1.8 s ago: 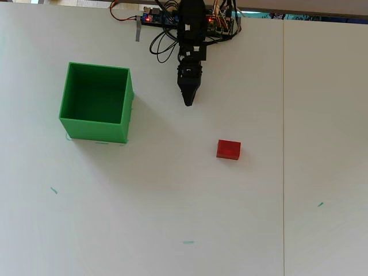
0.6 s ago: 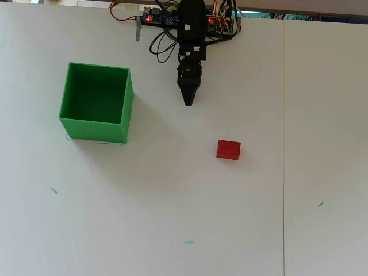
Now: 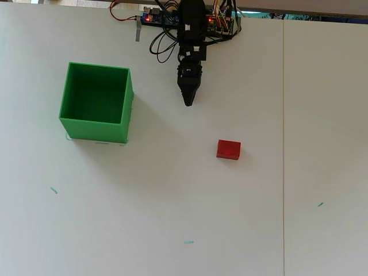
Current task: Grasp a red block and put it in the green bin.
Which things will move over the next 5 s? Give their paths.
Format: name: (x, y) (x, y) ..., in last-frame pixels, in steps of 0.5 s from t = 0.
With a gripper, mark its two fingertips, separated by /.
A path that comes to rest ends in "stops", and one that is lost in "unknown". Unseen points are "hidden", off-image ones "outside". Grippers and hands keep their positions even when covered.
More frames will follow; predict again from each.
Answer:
black gripper: (189, 105)/(189, 103) (189, 105)/(189, 103) (188, 109)/(188, 107) (191, 112)/(190, 110) (205, 113)/(204, 112) (221, 122)/(220, 120) (237, 136)/(236, 133) (241, 149)/(239, 142) (241, 150)/(239, 141) (236, 159)/(235, 145) (236, 163)/(235, 147)

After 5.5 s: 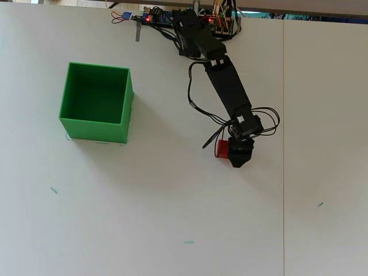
red block: (229, 150) (227, 152) (226, 154) (225, 155) (225, 156) (220, 153) (174, 93) (126, 78) (90, 69) (80, 73) (89, 93)
black gripper: (237, 167)/(235, 148) (235, 169)/(234, 149) (233, 170)/(232, 150) (229, 172)/(230, 152) (221, 172)/(226, 153) (215, 165)/(221, 153) (167, 103)/(176, 96) (118, 86)/(128, 81) (80, 75)/(92, 72) (69, 79)/(82, 76) (63, 77)/(80, 79)

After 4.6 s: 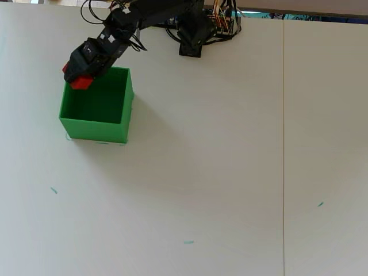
red block: (79, 75) (91, 97) (88, 100) stops
black gripper: (68, 81)/(81, 78) (62, 76)/(80, 79) (62, 76)/(80, 79) (103, 77)/(116, 79) (161, 82)/(171, 81) (175, 98)/(184, 89) (177, 102)/(185, 92) (176, 103)/(184, 97) (176, 103)/(184, 98) (176, 103)/(184, 98) (182, 105)/(189, 99)

